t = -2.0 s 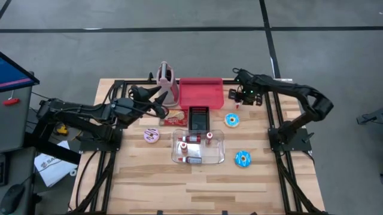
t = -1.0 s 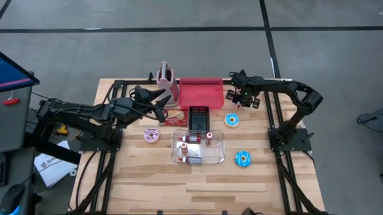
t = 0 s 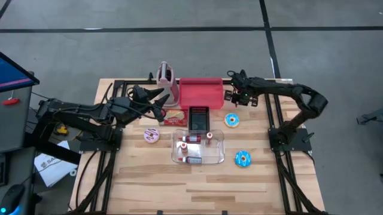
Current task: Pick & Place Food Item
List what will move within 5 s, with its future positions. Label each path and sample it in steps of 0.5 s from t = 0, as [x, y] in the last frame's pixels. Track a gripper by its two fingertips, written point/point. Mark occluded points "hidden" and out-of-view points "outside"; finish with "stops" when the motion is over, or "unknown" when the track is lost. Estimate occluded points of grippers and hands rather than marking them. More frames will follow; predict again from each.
small red-capped bottle: [236, 100] [225, 111] [214, 128] [204, 143] [203, 148] [204, 150] stops
robot's left gripper: [165, 89]/[170, 94] [164, 89]/[170, 95] [163, 88]/[168, 94] [163, 89]/[168, 94] [164, 92]/[168, 98] [164, 95]/[169, 101] [160, 104]/[164, 111] [151, 146]/[151, 154] [144, 146]/[144, 159] [152, 134]/[156, 143] [158, 128]/[164, 130]
robot's right gripper: [233, 102]/[237, 103] [226, 121]/[228, 120] [215, 145]/[216, 142] [216, 149]/[217, 145] [212, 152]/[213, 149] [211, 157]/[212, 151] [209, 148]/[212, 142] [216, 141]/[220, 134] [221, 147]/[226, 140] [231, 135]/[237, 130] [233, 134]/[239, 128]

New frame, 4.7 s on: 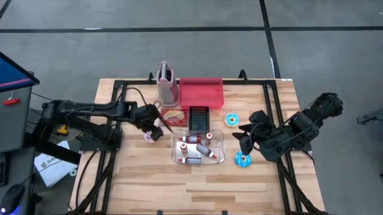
red snack packet: [174, 117] [174, 117] [174, 117] [175, 118] [177, 117] [174, 115] [170, 114] [168, 115] [187, 111] [200, 99] [205, 89]
robot's left gripper: [157, 131]/[162, 136] [156, 126]/[162, 127] [153, 122]/[159, 122] [158, 123]/[163, 123] [162, 123]/[162, 123] [162, 115]/[162, 115] [161, 114]/[161, 114] [164, 112]/[164, 112] [185, 105]/[185, 105] [202, 93]/[202, 93] [207, 82]/[207, 82]

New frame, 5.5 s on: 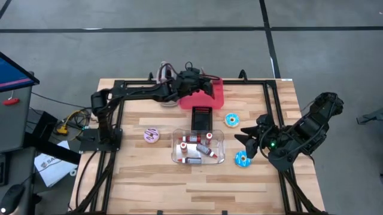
red snack packet: [208, 84] [209, 85] [209, 87] [206, 94] stops
robot's left gripper: [210, 79]/[210, 79] [210, 79]/[210, 79] [213, 79]/[214, 80] [213, 77]/[215, 78] [199, 74]/[201, 76] [156, 120]/[157, 124] [146, 143]/[148, 151] [149, 140]/[149, 150] [150, 138]/[150, 147] [152, 138]/[153, 146] [154, 138]/[155, 147]

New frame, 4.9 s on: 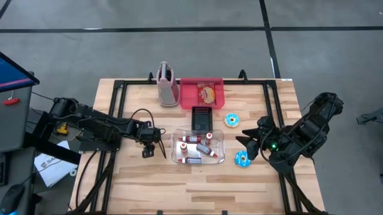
pink striped donut: hidden [151, 135] hidden hidden hidden hidden [182, 113] [195, 109] [202, 112] stops
robot's left gripper: [154, 138]/[155, 147] [153, 135]/[154, 144] [152, 136]/[153, 144] [152, 137]/[153, 145] [155, 140]/[155, 141] [163, 129]/[163, 131] [184, 114]/[184, 118] [198, 111]/[198, 116] [202, 116]/[201, 120] stops

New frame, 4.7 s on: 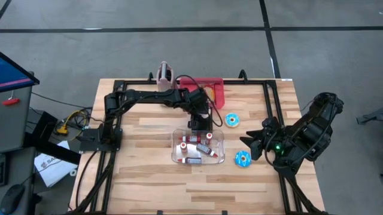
pink striped donut: [203, 113] [203, 114] [202, 115] [202, 116] [202, 117] [202, 118] [202, 119] stops
robot's left gripper: [203, 114]/[202, 119] [203, 115]/[202, 120] [203, 117]/[203, 121] [202, 119]/[201, 123] [202, 118]/[201, 124] [199, 116]/[198, 122] [200, 110]/[199, 116] [199, 110]/[198, 116] [199, 107]/[197, 113] [195, 99]/[196, 105] [171, 105]/[173, 110]
robot's right gripper: [240, 138]/[246, 133] [241, 137]/[246, 133] [241, 137]/[247, 132] [241, 137]/[247, 132] [241, 137]/[247, 133] [241, 138]/[247, 133] [242, 138]/[247, 133] [242, 138]/[247, 133] [242, 138]/[248, 133] [243, 137]/[249, 132] [239, 122]/[245, 118]

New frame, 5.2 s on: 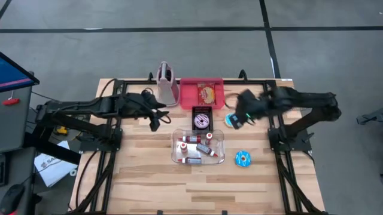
robot's right gripper: [235, 115]/[241, 111] [224, 119]/[229, 115] [224, 123]/[231, 120] [223, 122]/[229, 119] [224, 122]/[231, 119] [224, 123]/[230, 120] [223, 122]/[230, 119] [223, 122]/[229, 120] [225, 125]/[231, 122] [223, 124]/[229, 121] [222, 123]/[228, 121]

